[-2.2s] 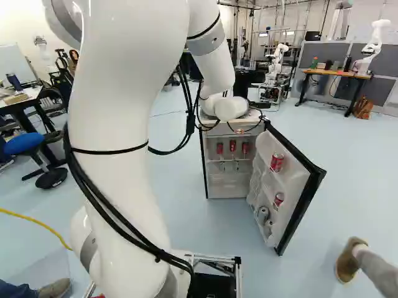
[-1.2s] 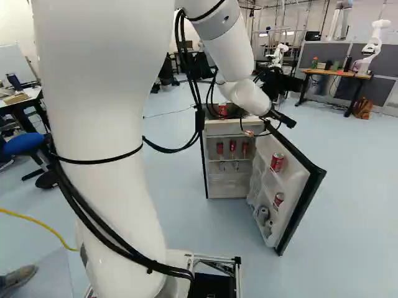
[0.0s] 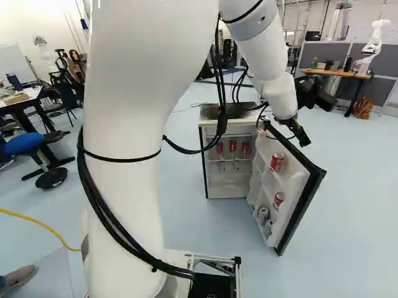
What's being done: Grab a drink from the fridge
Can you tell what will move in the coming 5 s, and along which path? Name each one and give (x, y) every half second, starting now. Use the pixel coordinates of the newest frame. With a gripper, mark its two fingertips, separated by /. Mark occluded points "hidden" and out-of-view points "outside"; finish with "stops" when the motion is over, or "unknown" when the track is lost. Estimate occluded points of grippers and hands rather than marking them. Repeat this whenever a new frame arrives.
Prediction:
black mini fridge door: (284, 186) (284, 186) (284, 186) (284, 186) (284, 186) (283, 186) (281, 187) (277, 187) (271, 187) (263, 187) (254, 187)
robot gripper: (279, 125)/(305, 145) (289, 127)/(316, 147) (295, 130)/(320, 153) (300, 134)/(324, 160) (302, 141)/(324, 166) (297, 145)/(319, 169) (292, 147)/(314, 172) (288, 147)/(311, 173) (284, 149)/(306, 175) (277, 151)/(298, 177) (271, 154)/(290, 179)

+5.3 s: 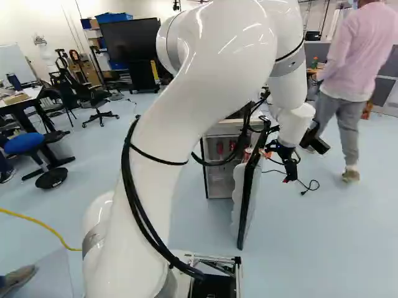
black mini fridge door: (249, 186) (243, 185) (240, 182) (238, 179) (238, 178) (238, 176) (237, 173) (236, 169) (235, 166) (234, 164) (234, 163)
robot gripper: (267, 155)/(285, 181) (261, 158)/(276, 184) (250, 160)/(266, 186) (239, 163)/(256, 188) (229, 165)/(245, 190) (219, 164)/(236, 189) (212, 160)/(230, 182) (208, 153)/(228, 171) (206, 147)/(226, 163) (204, 142)/(225, 156) (202, 138)/(223, 152)

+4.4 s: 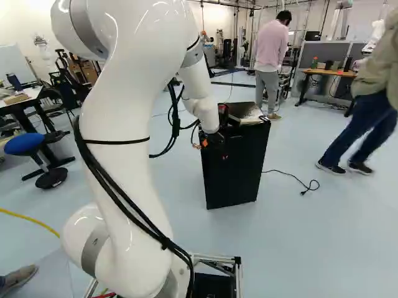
robot gripper: (204, 143)/(225, 158) (202, 139)/(223, 153) (201, 136)/(222, 150) (200, 136)/(221, 149) (199, 135)/(220, 148) (200, 134)/(221, 147) (200, 127)/(221, 137) (202, 120)/(223, 128) (205, 117)/(226, 124) (208, 115)/(229, 121) (211, 114)/(232, 118)

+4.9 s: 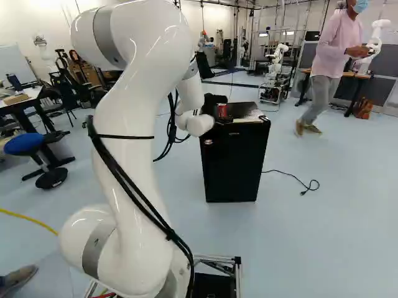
red soda can: (223, 112) (223, 112) (223, 112) (222, 112) (222, 108) (221, 104) (220, 101) (219, 101) (216, 101) (210, 103) (202, 110)
robot gripper: (211, 114)/(232, 119) (213, 114)/(233, 118) (213, 112)/(234, 117) (215, 113)/(231, 116) (215, 110)/(230, 112) (215, 106)/(228, 109) (215, 104)/(226, 105) (213, 103)/(224, 105) (211, 103)/(222, 105) (205, 106)/(216, 108) (196, 112)/(209, 115)

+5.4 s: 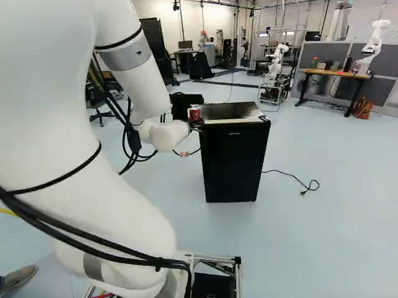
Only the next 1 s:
red soda can: (195, 115) (188, 126) (184, 134)
robot gripper: (189, 119)/(202, 122) (181, 130)/(196, 132) (177, 137)/(192, 140)

